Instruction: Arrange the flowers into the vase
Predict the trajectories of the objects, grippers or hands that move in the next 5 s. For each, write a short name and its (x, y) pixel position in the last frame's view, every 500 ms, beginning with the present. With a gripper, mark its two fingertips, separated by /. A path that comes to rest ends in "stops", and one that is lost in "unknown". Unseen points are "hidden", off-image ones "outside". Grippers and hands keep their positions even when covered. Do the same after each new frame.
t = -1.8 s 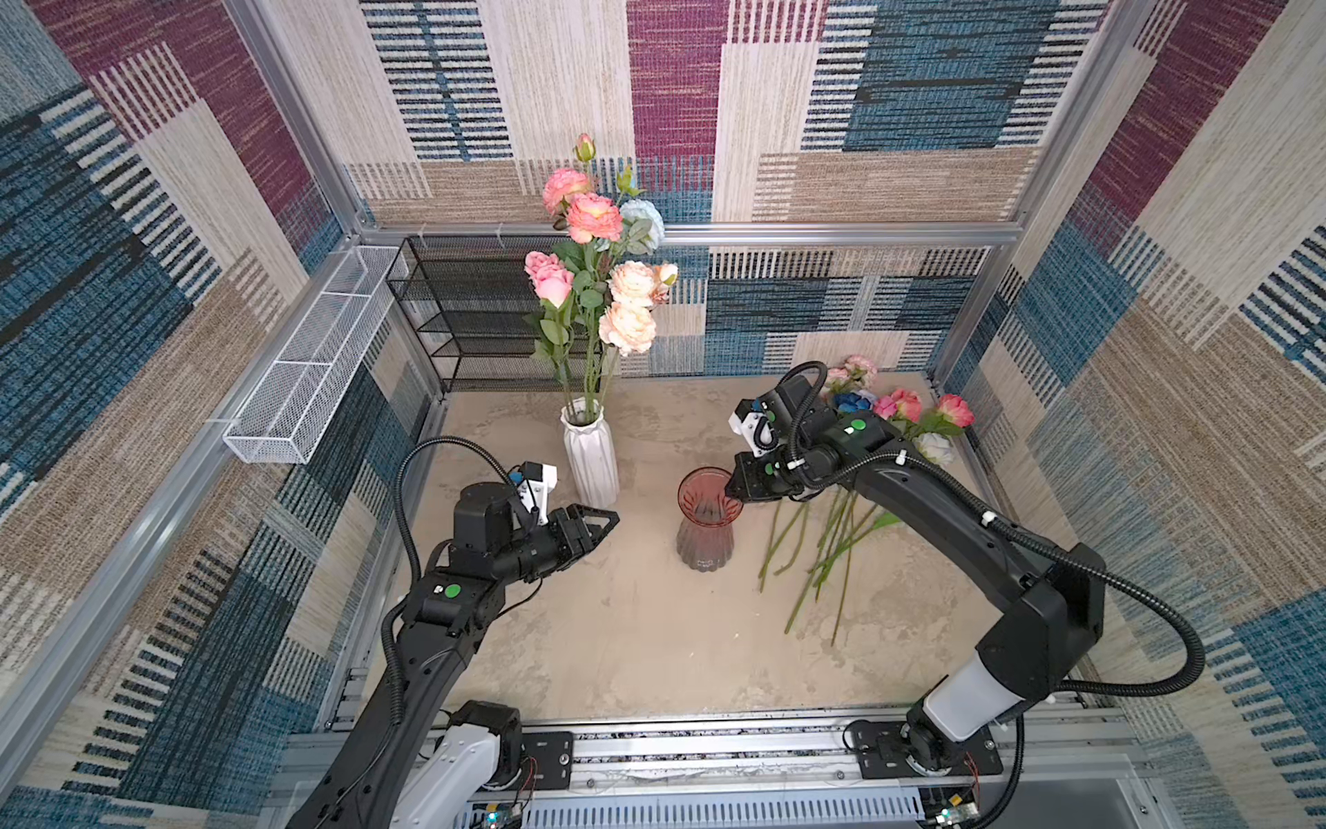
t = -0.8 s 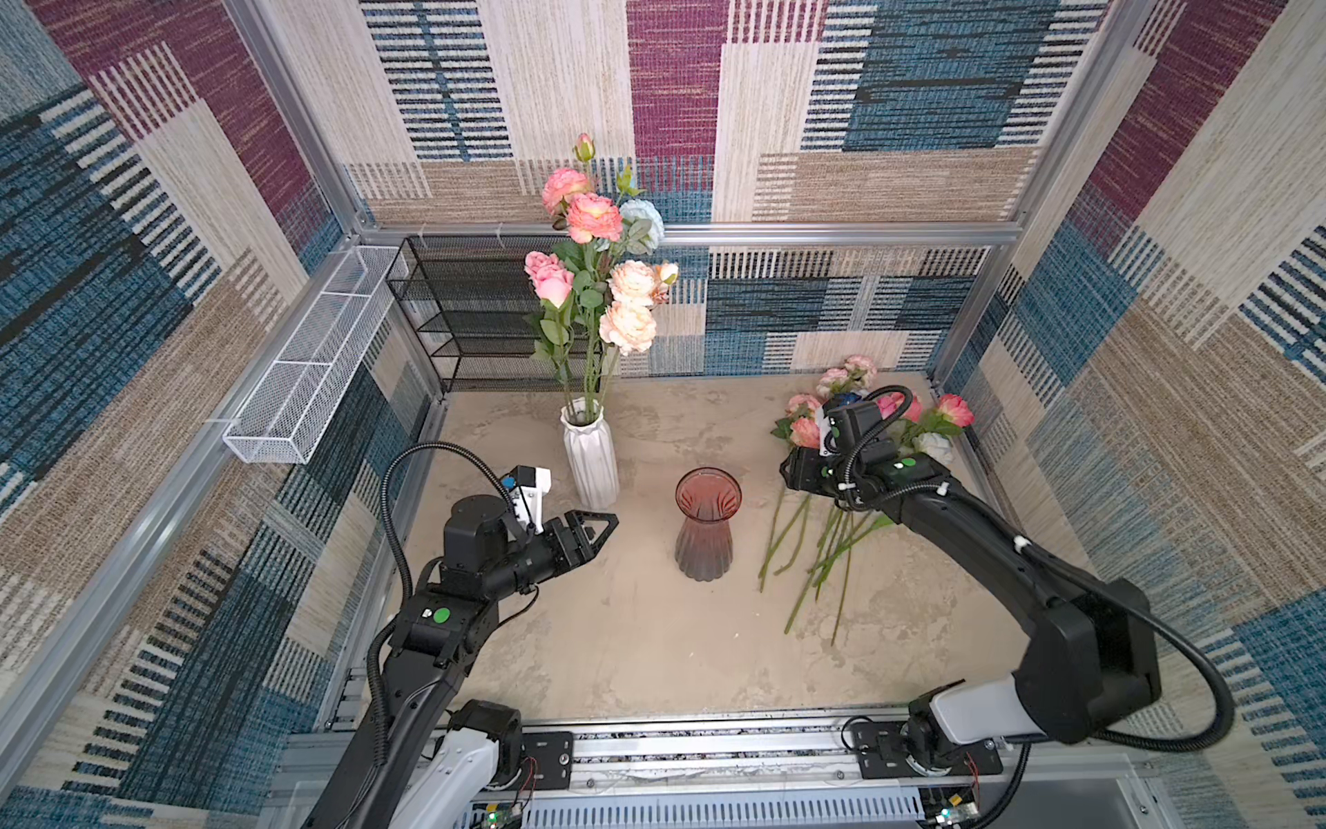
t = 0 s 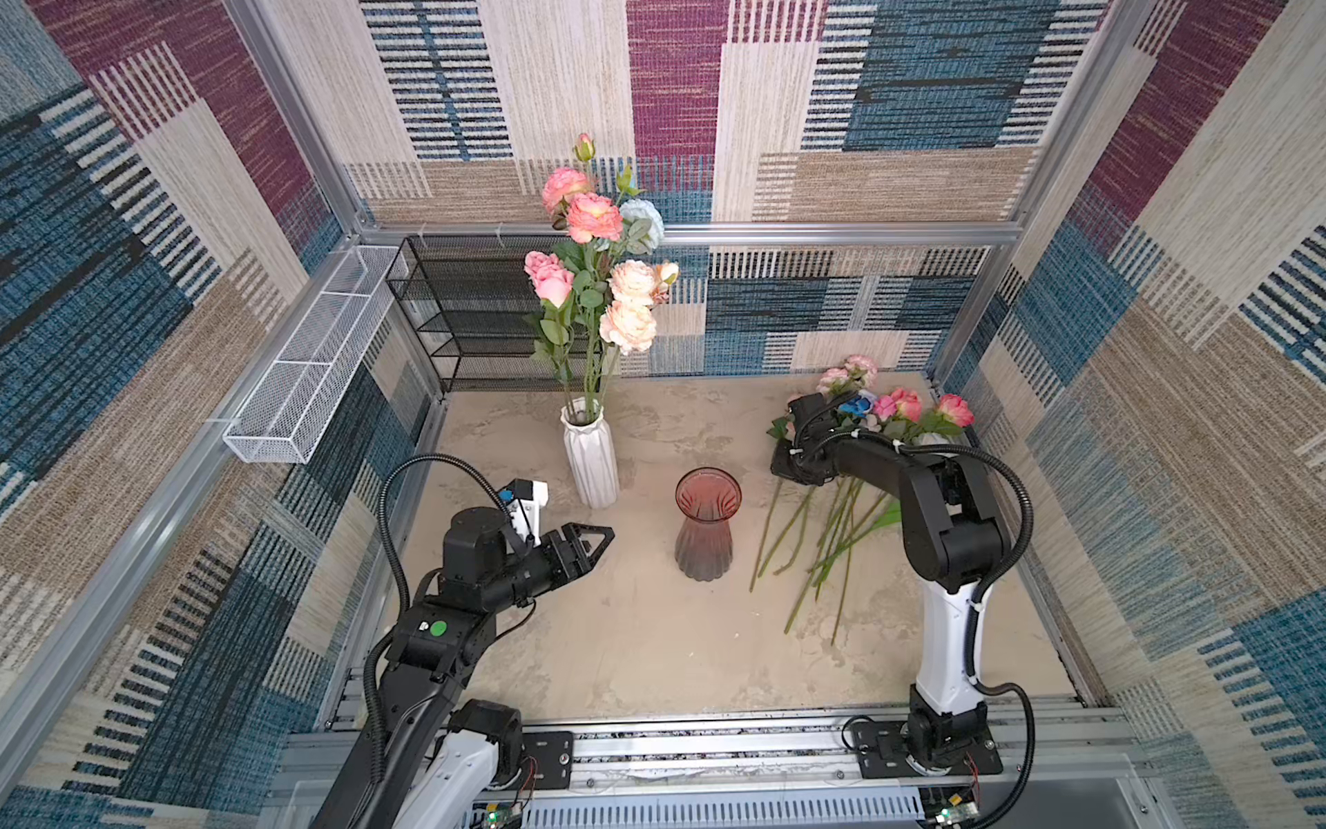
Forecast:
coral pink flower stem: (787, 481) (799, 453) (821, 389) (776, 331) (739, 344) (717, 414) (736, 422) (748, 419) stops
light pink flower stem: (829, 454) (829, 454) (829, 454) (829, 454) (829, 454) (829, 454) (829, 454) (829, 454) (829, 454) (830, 454) (856, 414)
robot's right gripper: (780, 468)/(785, 470) (787, 444)/(788, 444) (843, 388)/(845, 388) (775, 333)/(777, 333) (715, 392)/(717, 391) (699, 440)/(716, 433) (720, 458)/(747, 446) (808, 478)/(827, 483) (808, 480)/(820, 486) (811, 484)/(816, 486) (826, 456)/(828, 456)

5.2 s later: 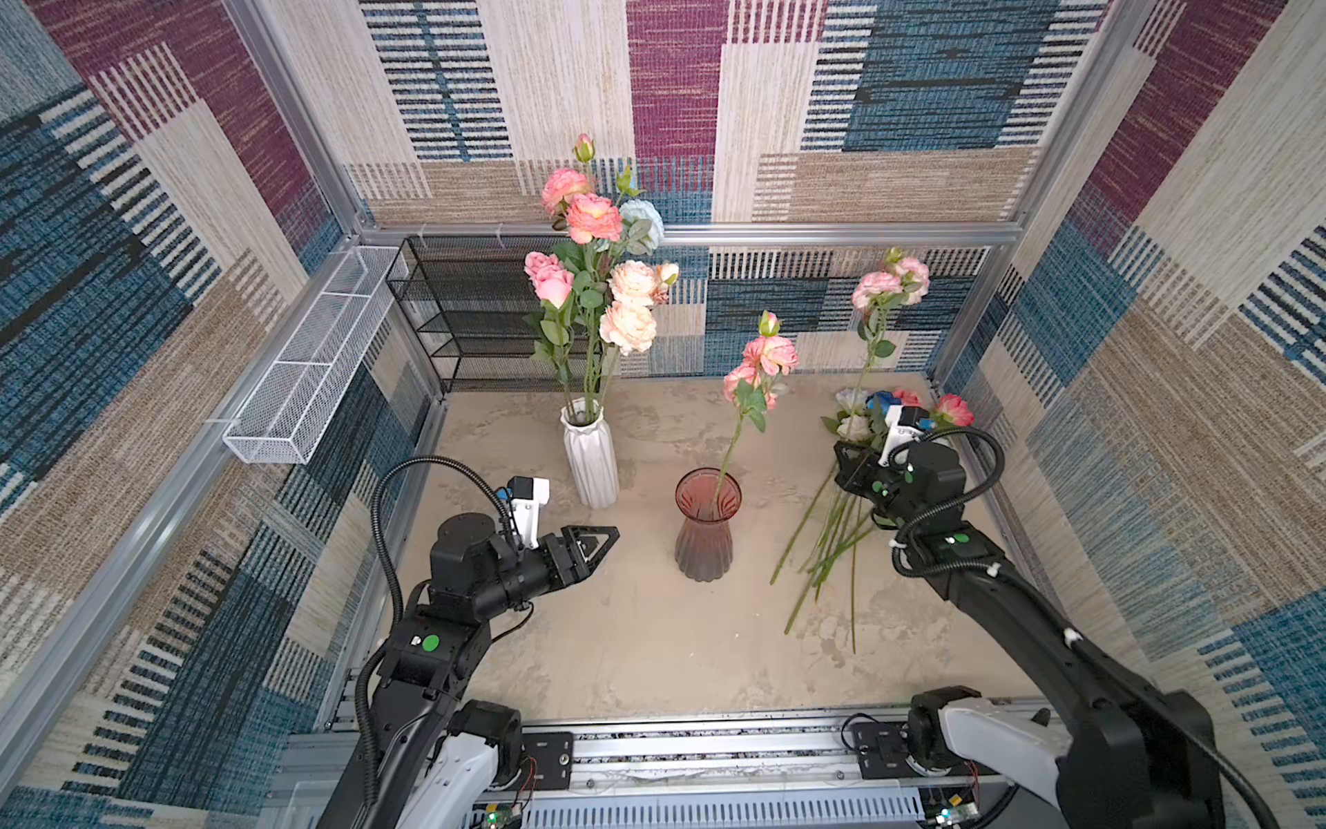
light pink flower stem: (868, 394) (872, 301) (652, 367) (566, 350) (571, 277) (595, 230) (657, 269) (707, 346) (739, 365) stops
dark blue rose: (866, 504) (864, 504) (854, 505) (846, 507) stops
robot's left gripper: (596, 541)/(617, 533) (599, 504)/(615, 505) (615, 480)/(624, 492) (657, 485)/(659, 487) (657, 427)/(658, 427) (678, 365)/(680, 366) (709, 384)/(711, 385) (691, 450)/(713, 461) (663, 477)/(691, 487) (631, 525)/(657, 532) (621, 542)/(646, 548)
robot's right gripper: (837, 444)/(839, 445) (826, 434)/(827, 433) (665, 513)/(666, 511) (652, 521)/(653, 519) (711, 522)/(731, 501) (798, 505)/(818, 488) (805, 510)/(826, 494) (803, 510)/(829, 493) (789, 511)/(818, 498) (812, 498)/(832, 503) (837, 501)/(851, 507)

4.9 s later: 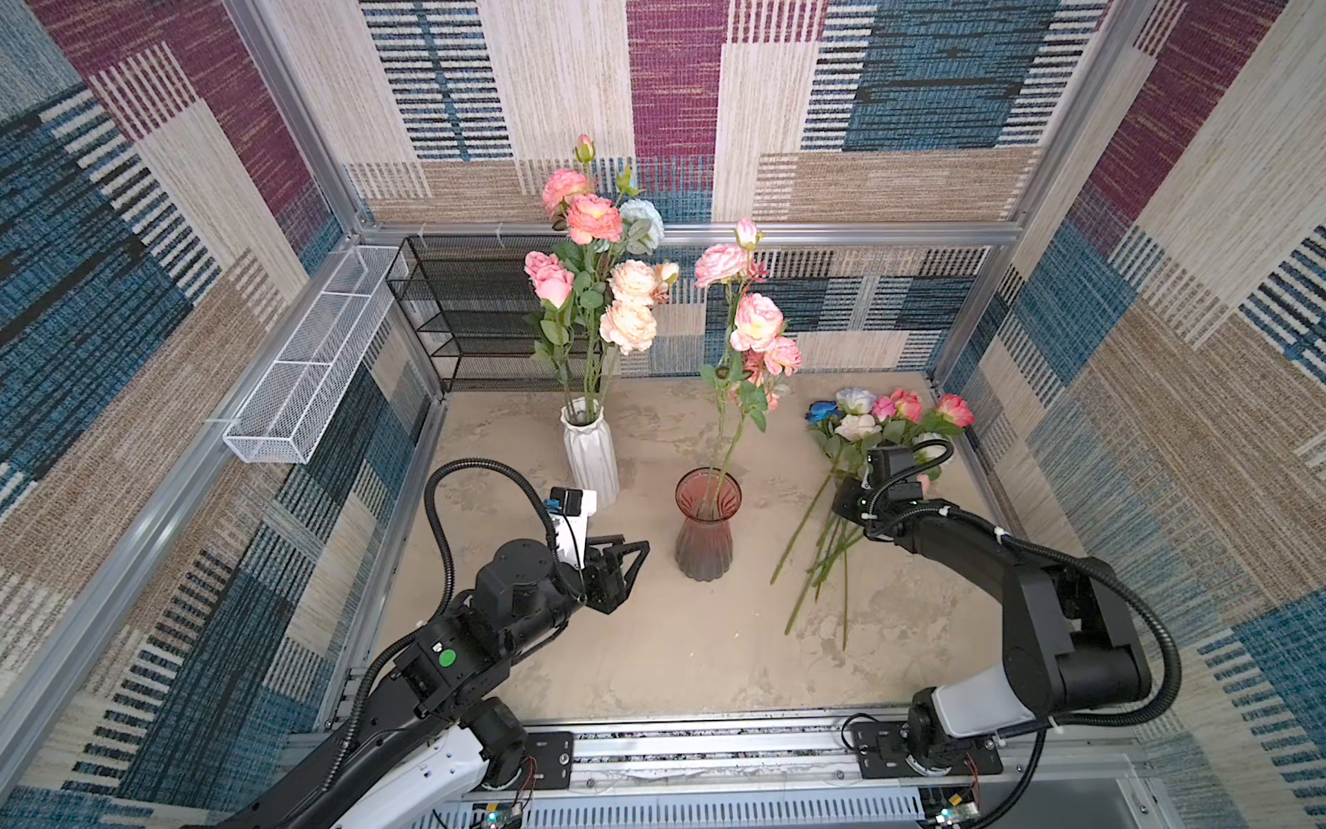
dark blue rose: (837, 512) (837, 510) (861, 463) (883, 405) (860, 371) (692, 438) (641, 457) (635, 409) (684, 319) (711, 337) (710, 384)
robot's left gripper: (623, 539)/(648, 546) (616, 542)/(641, 549) (616, 538)/(641, 544) (617, 532)/(641, 539) (625, 515)/(649, 526) (657, 478)/(678, 497) (678, 477)/(683, 483) (670, 441)/(671, 442) (695, 342)/(696, 343) (703, 356)/(705, 357) (675, 407)/(709, 423)
robot's right gripper: (836, 496)/(850, 502) (841, 517)/(844, 518) (858, 478)/(859, 479) (881, 437)/(882, 437) (843, 435)/(843, 434) (710, 510)/(711, 509) (675, 527)/(676, 526) (701, 529)/(716, 505) (784, 510)/(799, 490) (800, 511)/(815, 493) (787, 514)/(809, 494)

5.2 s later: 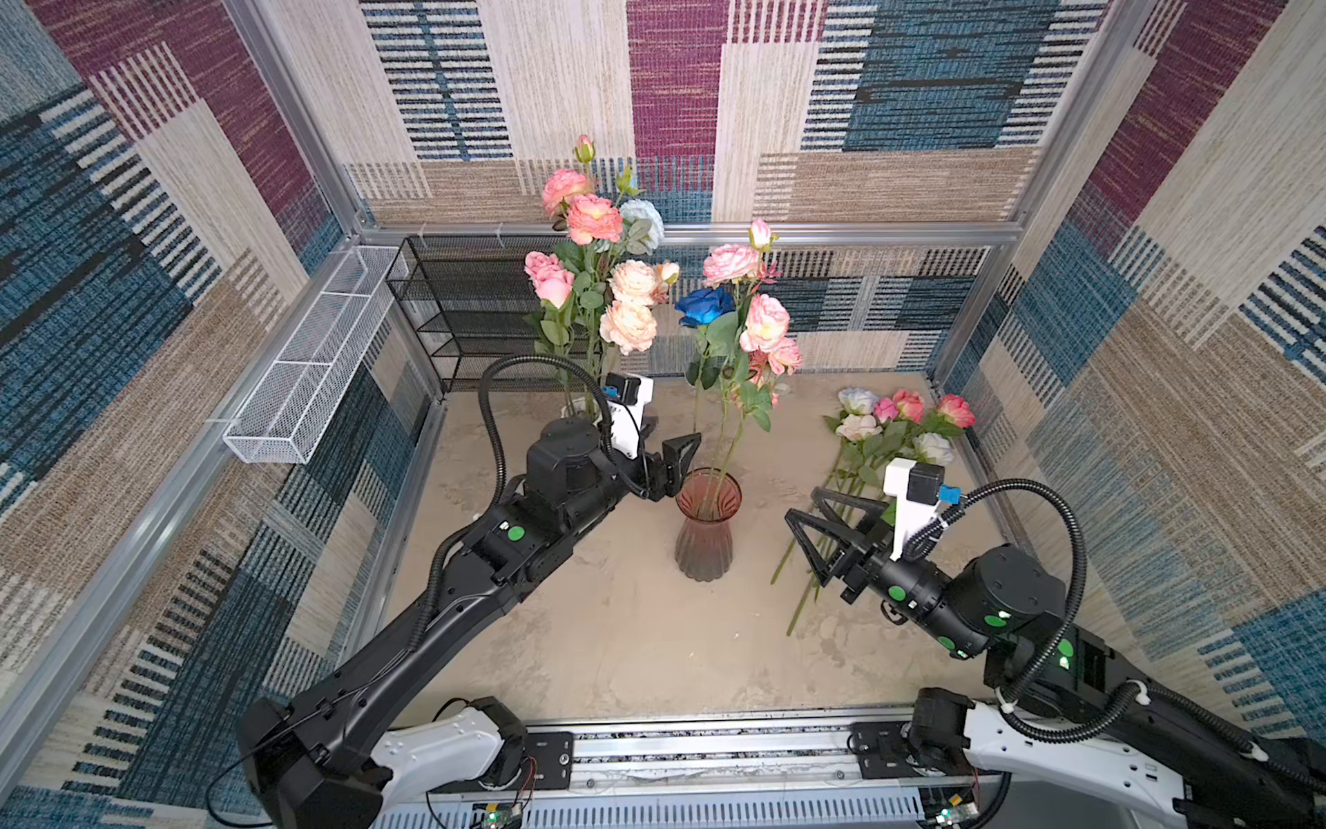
cream rose: (833, 514) (833, 514) (833, 514) (836, 513) (844, 479) (865, 431) (872, 392) (748, 412) (687, 425) (650, 394) (672, 320)
robot's left gripper: (657, 421)/(699, 437) (625, 484)/(661, 494) (622, 518)/(653, 524) (614, 524)/(645, 530) (614, 523)/(645, 529) (626, 512)/(655, 523) (647, 501)/(671, 520) (672, 472)/(688, 501) (701, 461)/(708, 477) (690, 452)/(691, 454) (709, 346)/(710, 348)
robot's right gripper: (785, 514)/(809, 494) (752, 519)/(773, 512) (817, 510)/(837, 519) (829, 510)/(836, 514) (831, 481)/(833, 482) (856, 449)/(858, 449) (868, 432)/(869, 431) (770, 474)/(771, 473) (694, 502)/(695, 500) (703, 510)/(716, 486) (762, 501)/(778, 480)

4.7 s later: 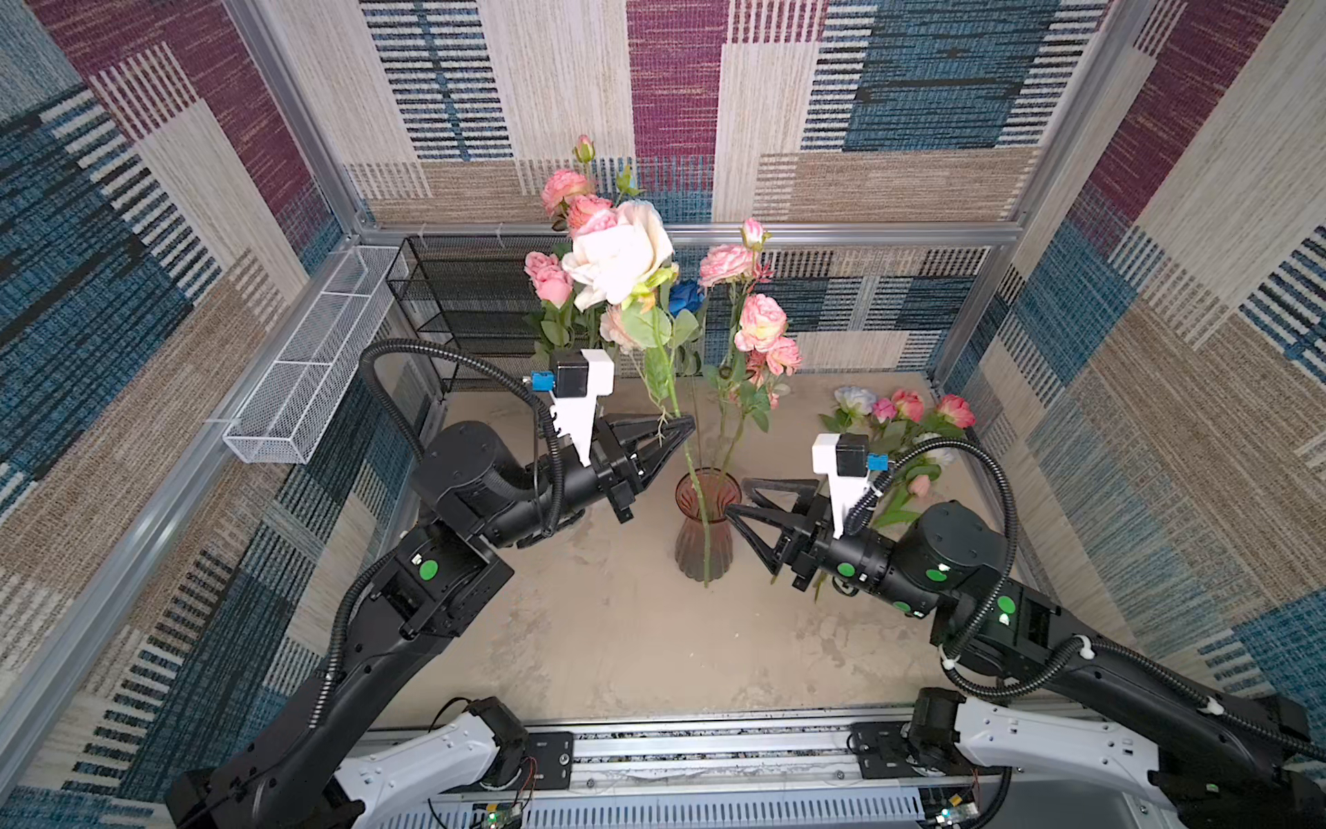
cream rose: (644, 367) (686, 296) (694, 388) (674, 404) (659, 416) stops
pale blue-white rose: (827, 475) (827, 475) (827, 475) (827, 475) (827, 475) (827, 475) (828, 475) (825, 463) (866, 415) (860, 390) (744, 418)
robot's left gripper: (689, 421)/(690, 422) (714, 336)/(716, 338) (709, 417)/(711, 418) (667, 432)/(697, 443) (618, 470)/(650, 479) (600, 500)/(635, 509) (585, 515)/(617, 521) (584, 515)/(617, 521) (589, 509)/(620, 517) (616, 490)/(642, 506) (657, 468)/(676, 490)
robot's right gripper: (726, 508)/(741, 485) (774, 501)/(789, 481) (780, 499)/(797, 481) (776, 503)/(800, 483) (794, 497)/(818, 497) (818, 493)/(836, 502) (815, 490)/(826, 495) (821, 483)/(822, 484) (854, 453)/(855, 453) (863, 452)/(864, 451) (743, 503)/(743, 502)

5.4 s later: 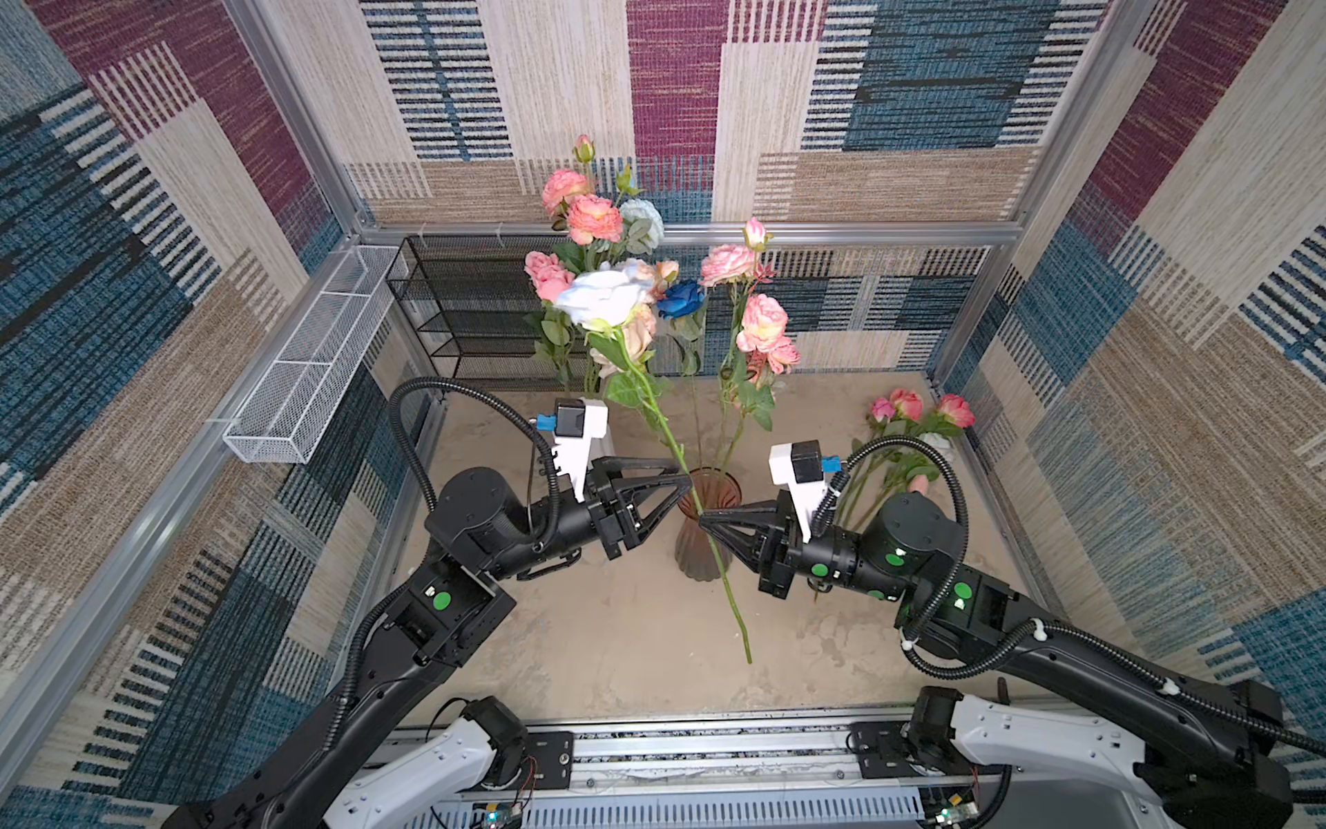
pale blue-white rose: (651, 439) (642, 439) (654, 337) (694, 330) (702, 390) (700, 411) stops
robot's left gripper: (676, 465)/(689, 481) (685, 469)/(686, 470) (685, 386)/(687, 388) (715, 344)/(717, 345) (704, 421)/(710, 424) (674, 408)/(707, 424) (641, 440)/(669, 460) (614, 525)/(644, 536) (603, 531)/(642, 542) (595, 540)/(633, 552) (589, 544)/(627, 555)
robot's right gripper: (700, 521)/(701, 519) (696, 526)/(702, 512) (750, 517)/(765, 500) (782, 514)/(797, 500) (783, 517)/(799, 503) (780, 519)/(802, 501) (772, 520)/(797, 506) (758, 522)/(781, 516) (823, 504)/(842, 511) (851, 483)/(864, 490) (854, 480)/(862, 485)

